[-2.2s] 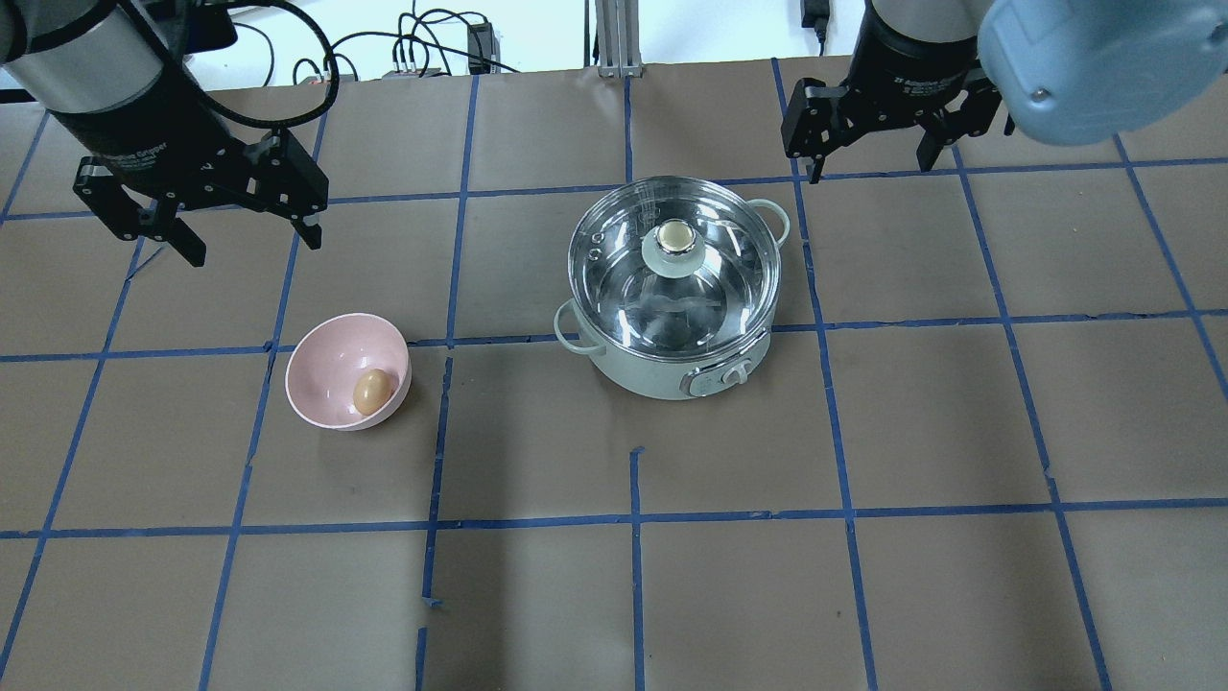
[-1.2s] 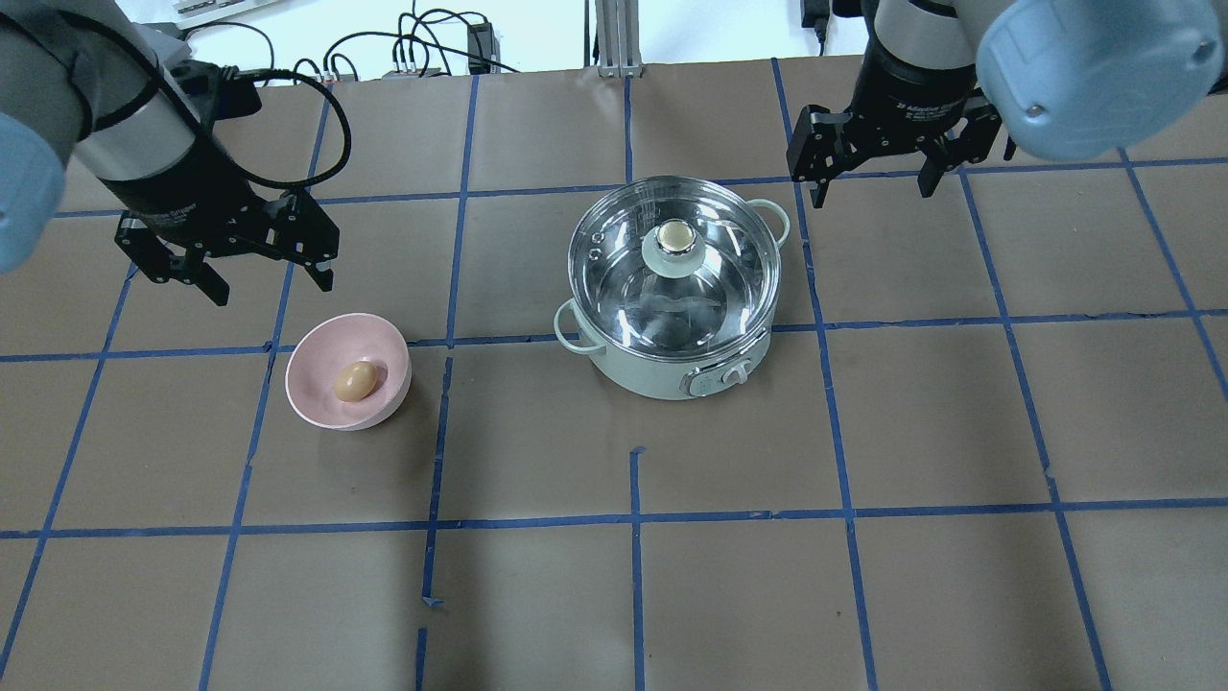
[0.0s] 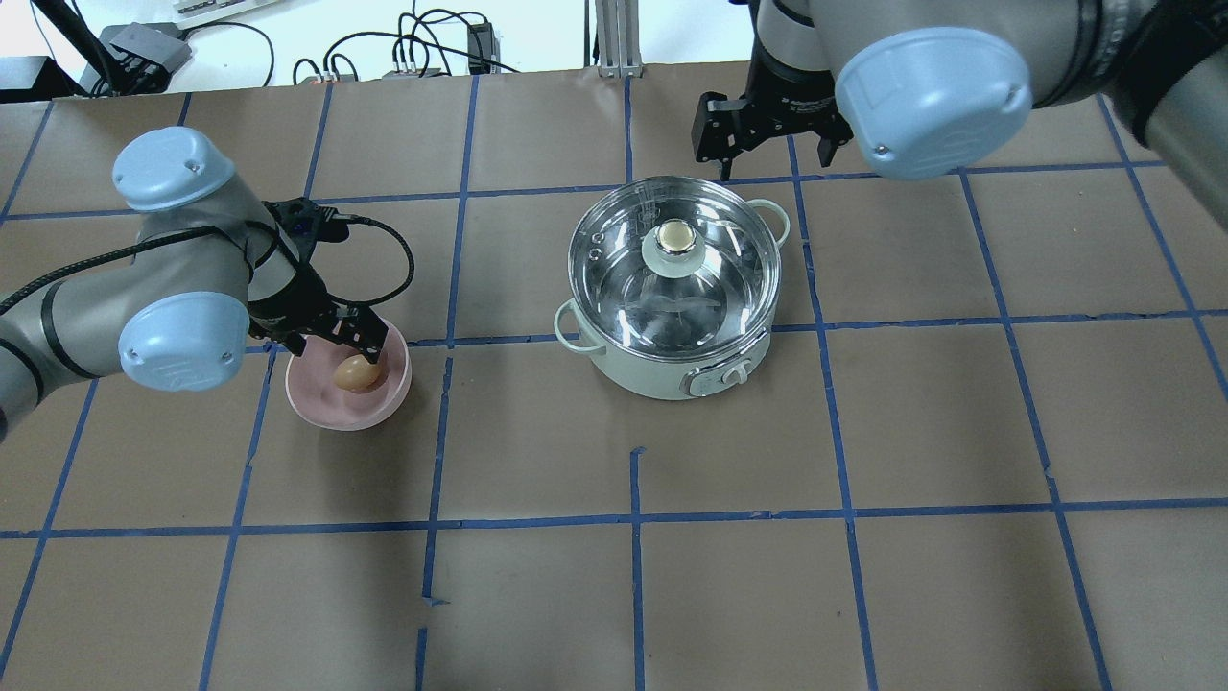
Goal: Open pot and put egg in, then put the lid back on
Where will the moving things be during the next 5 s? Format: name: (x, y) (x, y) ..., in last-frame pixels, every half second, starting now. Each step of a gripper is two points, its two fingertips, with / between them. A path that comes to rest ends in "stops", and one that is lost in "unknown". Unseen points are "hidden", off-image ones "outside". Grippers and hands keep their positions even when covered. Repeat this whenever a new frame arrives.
glass pot lid: (673, 265) (673, 265) (673, 265) (673, 265) (673, 265) (673, 265) (673, 265) (673, 265) (708, 239) (752, 207) (795, 182)
robot's left gripper: (301, 346)/(370, 354) (310, 345)/(373, 362) (321, 369)/(381, 390) (324, 370)/(381, 394) (327, 364)/(376, 399) (326, 361)/(371, 400) (328, 360)/(370, 401) (333, 355)/(365, 404) (338, 360)/(367, 408) (343, 369)/(365, 405) (348, 375)/(363, 399)
robot's right gripper: (720, 174)/(811, 163) (655, 185)/(740, 179) (639, 212)/(721, 208) (638, 224)/(716, 220) (637, 232)/(710, 228) (637, 237)/(709, 234) (641, 244)/(709, 241) (647, 250)/(703, 248) (654, 243)/(696, 241) (673, 197)/(718, 195) (783, 149)/(833, 151)

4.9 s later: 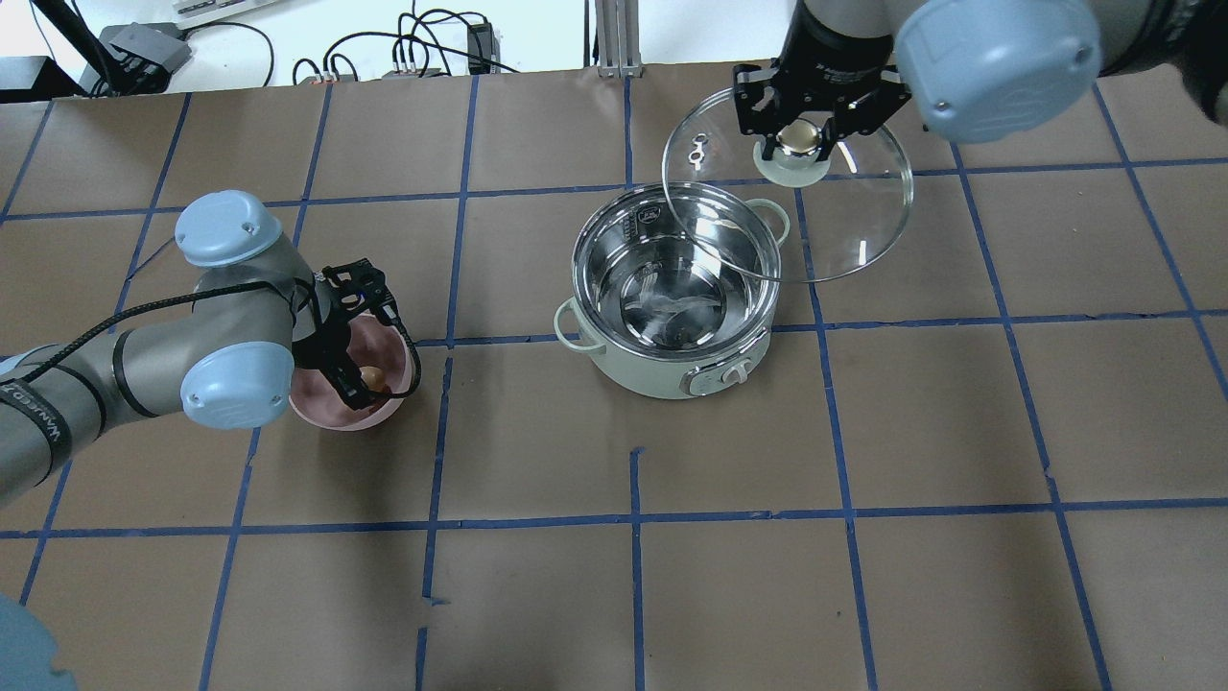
brown egg: (370, 378) hidden hidden (343, 333) (436, 273) (553, 251) (613, 251) (618, 269) (618, 281) stops
glass pot lid: (787, 180) (827, 187) (867, 194) (873, 195) (910, 192) (945, 198) (955, 203) (957, 203) (957, 202) (941, 197) (838, 198)
robot's left gripper: (348, 375)/(363, 400) (345, 369)/(361, 393) (329, 342)/(350, 364) (346, 301)/(374, 318) (429, 265)/(466, 272) (541, 249)/(580, 254) (599, 248)/(637, 252) (600, 259)/(638, 264) (565, 225)/(633, 235) (401, 204)/(489, 205) (269, 242)/(373, 234)
robot's right gripper: (761, 155)/(810, 156) (836, 145)/(888, 145) (843, 168)/(894, 167) (851, 169)/(903, 168) (890, 165)/(941, 166) (926, 172)/(976, 171) (937, 178)/(986, 178) (939, 177)/(988, 178) (939, 176)/(988, 175) (912, 167)/(961, 167) (745, 158)/(793, 158)

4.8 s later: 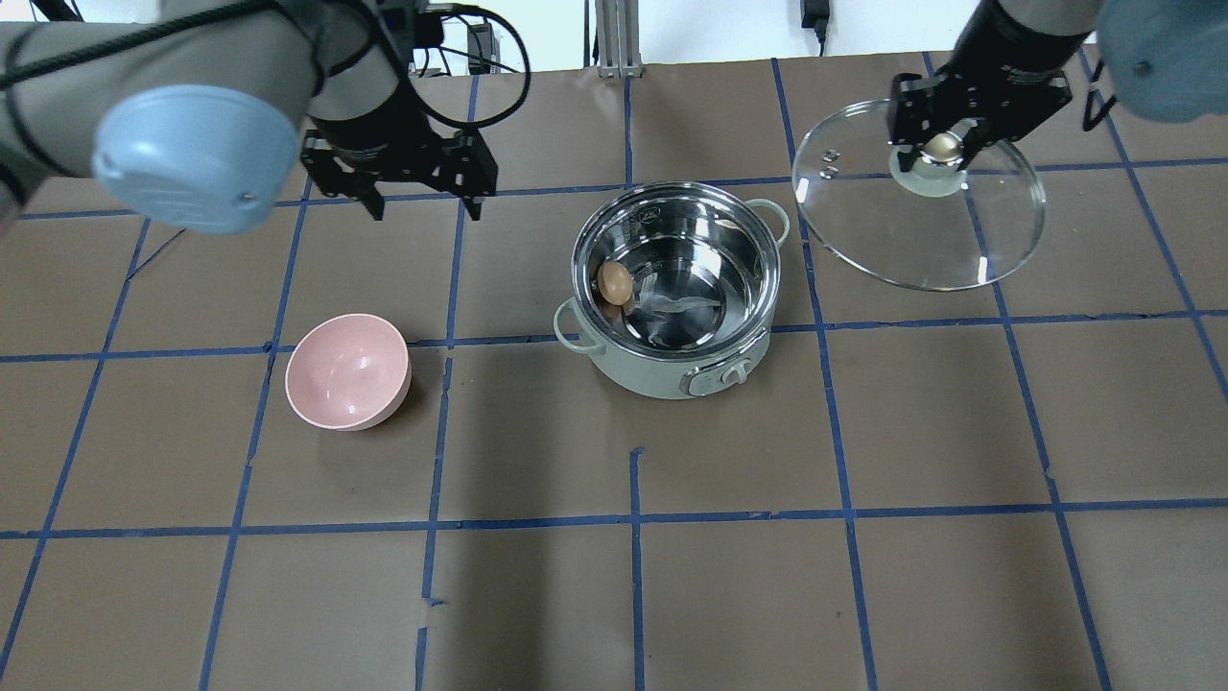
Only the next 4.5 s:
glass pot lid: (919, 192) (753, 205) (668, 233) (663, 245) (670, 243) stops
robot's left gripper: (319, 224)/(416, 219) (247, 250)/(354, 241) (230, 239)/(338, 234) (226, 221)/(333, 221) (225, 217)/(332, 216) stops
robot's right gripper: (828, 164)/(877, 164) (681, 173)/(727, 170) (635, 217)/(680, 212) (637, 226)/(680, 220) (645, 219)/(687, 212) (652, 220)/(694, 213) (652, 212)/(696, 204) (652, 209)/(703, 200) (668, 187)/(724, 178) (786, 120)/(875, 117)

